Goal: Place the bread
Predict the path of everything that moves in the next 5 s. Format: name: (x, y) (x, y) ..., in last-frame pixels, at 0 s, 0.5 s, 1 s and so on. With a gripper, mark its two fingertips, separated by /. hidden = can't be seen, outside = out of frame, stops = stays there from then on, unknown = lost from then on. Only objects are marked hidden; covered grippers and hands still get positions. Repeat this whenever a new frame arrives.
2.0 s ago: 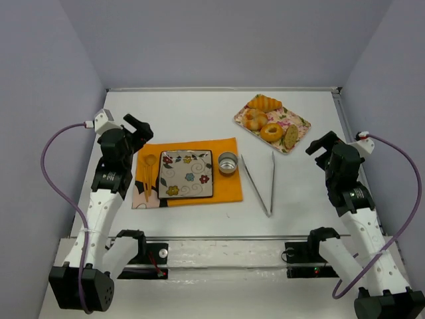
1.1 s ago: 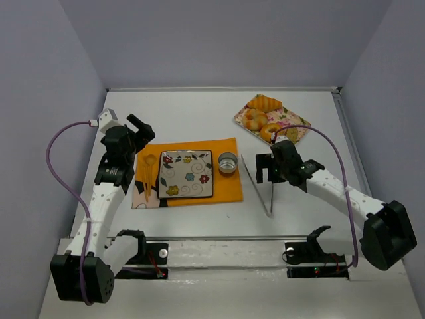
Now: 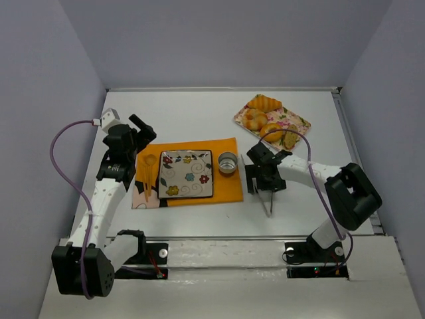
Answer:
metal tongs: (264, 183) (268, 176) (284, 146) (295, 135) (296, 133) (295, 132) (295, 135) (287, 134) (238, 137) (195, 165) (200, 160)
bread slice: (291, 136) (291, 136) hidden hidden (291, 136) (291, 136) hidden hidden (222, 132) (181, 167) (185, 176)
robot's right gripper: (253, 192)/(274, 190) (262, 182)/(272, 182) (282, 153)/(293, 156) (291, 142)/(304, 145) (289, 139)/(302, 142) (288, 138)/(301, 140) (291, 144)/(299, 146) (292, 138)/(298, 139) (230, 145)/(235, 142) (197, 173)/(201, 169) (194, 168)/(204, 159)

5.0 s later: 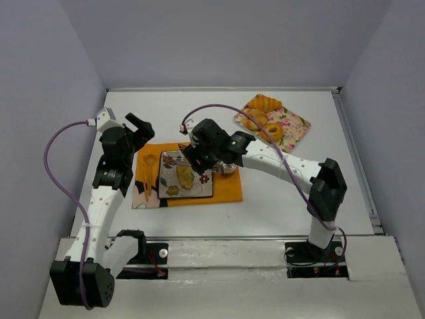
metal tongs: (200, 159) (256, 127) (288, 136) (286, 142) (284, 145) (288, 140) (271, 138) (224, 154) (218, 154) (236, 152) (266, 176)
golden bagel: (271, 132) hidden (271, 132) (271, 132) (271, 132) (275, 123) (249, 124) (194, 152) (188, 164) stops
robot's right gripper: (194, 168)/(204, 158) (253, 127)/(266, 126) (290, 147)/(301, 152) (281, 145)/(291, 149) (279, 148)/(285, 152) (281, 145)/(286, 147) (283, 130)/(288, 132) (219, 163)/(224, 161) (214, 165)/(224, 160) (242, 142)/(251, 141) (262, 179)/(272, 180)

